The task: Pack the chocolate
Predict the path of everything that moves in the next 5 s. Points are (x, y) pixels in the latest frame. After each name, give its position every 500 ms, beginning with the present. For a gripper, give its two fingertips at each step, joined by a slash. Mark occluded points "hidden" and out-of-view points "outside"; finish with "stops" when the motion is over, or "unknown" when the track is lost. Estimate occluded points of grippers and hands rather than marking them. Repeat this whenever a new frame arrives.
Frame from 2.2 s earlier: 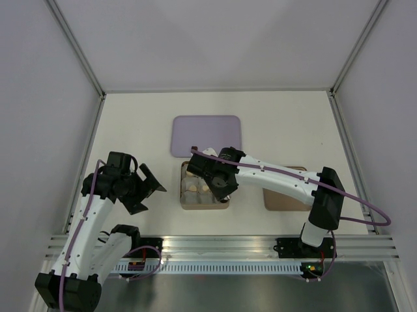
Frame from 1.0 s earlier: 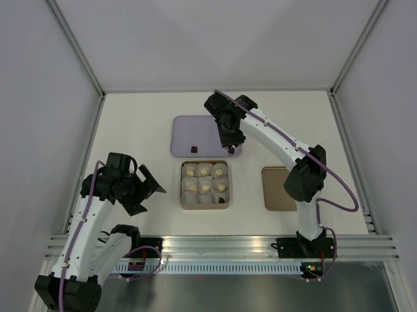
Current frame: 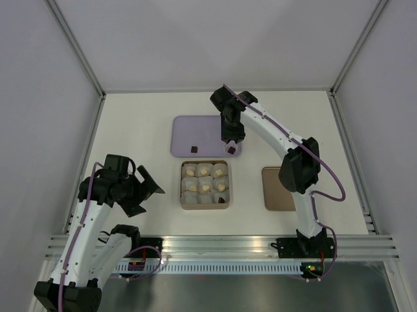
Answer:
metal tongs: (231, 144) (231, 146) (231, 147) (231, 146) (230, 146) (217, 179) (208, 198) (208, 200) stops
dark square chocolate: (231, 151) (231, 150) (230, 151) (230, 149) (225, 146) (210, 178) (202, 196) hidden hidden hidden hidden
robot's right gripper: (228, 143)/(236, 143) (228, 146)/(235, 146) (229, 147)/(234, 147) (231, 148)/(235, 148) (229, 139)/(234, 139) (215, 181)/(219, 179) (207, 199)/(211, 198) (208, 203)/(212, 201) (209, 204)/(213, 202) (210, 208)/(214, 207) (207, 207)/(214, 204)

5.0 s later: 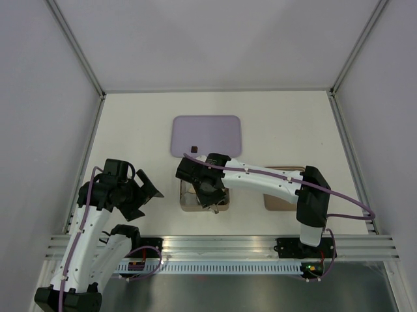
metal tongs: (209, 204) (203, 194) (200, 150) (197, 150) (197, 151) (198, 151) (198, 150) (196, 171) (194, 197) (194, 202) (195, 202)
dark square chocolate: (194, 150) hidden (194, 150) hidden hidden hidden hidden (186, 164) (187, 192) (187, 199) (188, 200)
robot's right gripper: (208, 207)/(214, 204) (198, 193)/(204, 191) (198, 151)/(203, 150) (195, 151)/(201, 150) (195, 153)/(202, 152) (196, 153)/(200, 152) (199, 145)/(203, 144) (195, 178)/(199, 175) (197, 198)/(201, 195) (196, 203)/(200, 201) (197, 204)/(200, 202)

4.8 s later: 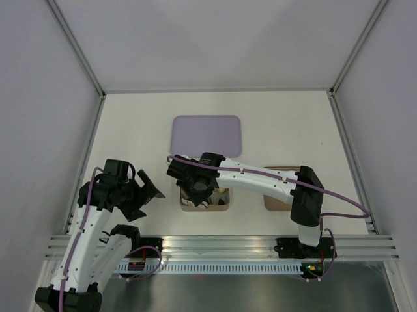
metal tongs: (195, 202) (195, 202) (196, 202) (195, 201) (195, 193) (223, 161) (263, 121) (263, 124) stops
robot's left gripper: (146, 213)/(163, 196) (146, 213)/(163, 196) (145, 214)/(163, 197) (145, 215)/(162, 198) (145, 215)/(163, 198) (146, 211)/(164, 194) (147, 199)/(164, 182) (147, 197)/(164, 181) (147, 203)/(164, 185) (144, 210)/(161, 192) (142, 208)/(160, 191)
robot's right gripper: (196, 205)/(200, 202) (197, 204)/(201, 202) (197, 204)/(200, 202) (196, 205)/(202, 201) (190, 192)/(195, 190) (232, 136)/(237, 136) (263, 123)/(269, 123) (254, 124)/(273, 125) (261, 150)/(283, 151) (275, 174)/(298, 177) (298, 177)/(320, 185)

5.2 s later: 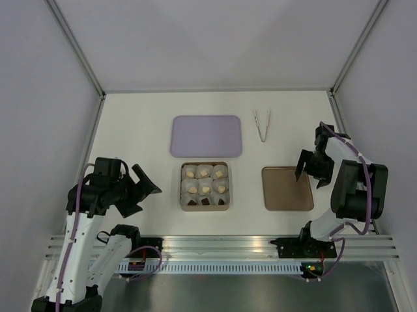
bronze tin lid: (287, 189) (283, 189) (280, 189) (275, 172) (253, 154) (216, 145) (208, 145) (201, 144) hidden hidden (200, 175)
robot's left gripper: (142, 207)/(160, 190) (141, 205)/(159, 189) (142, 205)/(159, 188) (141, 198)/(158, 181) (170, 165)/(188, 150) (203, 149)/(212, 143) (207, 147)/(209, 145) (197, 150)/(198, 148) (197, 149)/(198, 147) (188, 159)/(203, 138) (175, 143)/(188, 121)
robot's right gripper: (297, 181)/(315, 187) (298, 184)/(307, 187) (299, 186)/(301, 187) (301, 183)/(301, 183) (281, 152)/(281, 152) (242, 148)/(242, 148) (234, 135)/(250, 135) (206, 160)/(223, 139) (193, 175)/(207, 152) (200, 159)/(200, 159) (215, 158)/(215, 158)

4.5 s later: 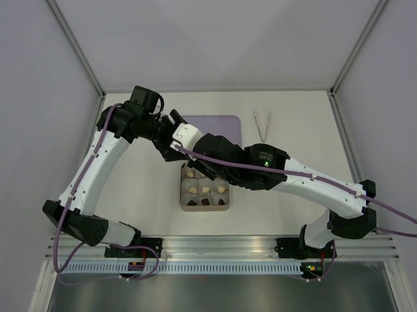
bronze tin lid: hidden hidden (192, 183) (199, 177) (212, 181) (214, 179) (219, 183) (217, 185) (210, 187) (207, 186) (205, 186)
robot's left gripper: (189, 158)/(202, 140) (177, 146)/(191, 123) (163, 160)/(178, 141) (160, 179)/(176, 162) (162, 184)/(178, 168) (164, 183)/(180, 167) (166, 189)/(182, 173) (169, 195)/(186, 181) (175, 196)/(192, 182) (180, 197)/(196, 184) (180, 196)/(196, 184)
robot's right gripper: (201, 159)/(201, 159) (214, 159)/(214, 159) (200, 174)/(200, 174) (209, 165)/(209, 165) (222, 168)/(222, 168) (225, 167)/(226, 167) (233, 173)/(234, 175) (233, 175)/(236, 178) (227, 179)/(230, 181) (220, 177)/(226, 179) (217, 170)/(227, 173)

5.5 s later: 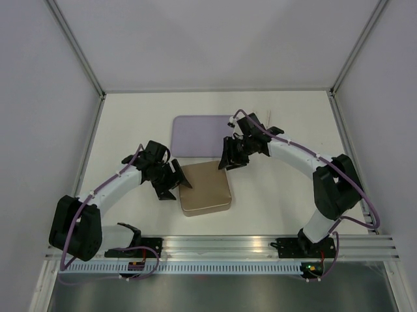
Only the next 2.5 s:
robot's left gripper: (176, 198)/(191, 187) (179, 192)/(183, 189) (174, 171)/(187, 164) (164, 161)/(185, 149) (155, 184)/(175, 170) (150, 189)/(171, 175)
robot's right gripper: (219, 168)/(226, 169) (216, 178)/(218, 178) (216, 161)/(221, 161) (235, 159)/(255, 161) (223, 186)/(240, 184) (207, 201)/(224, 198)

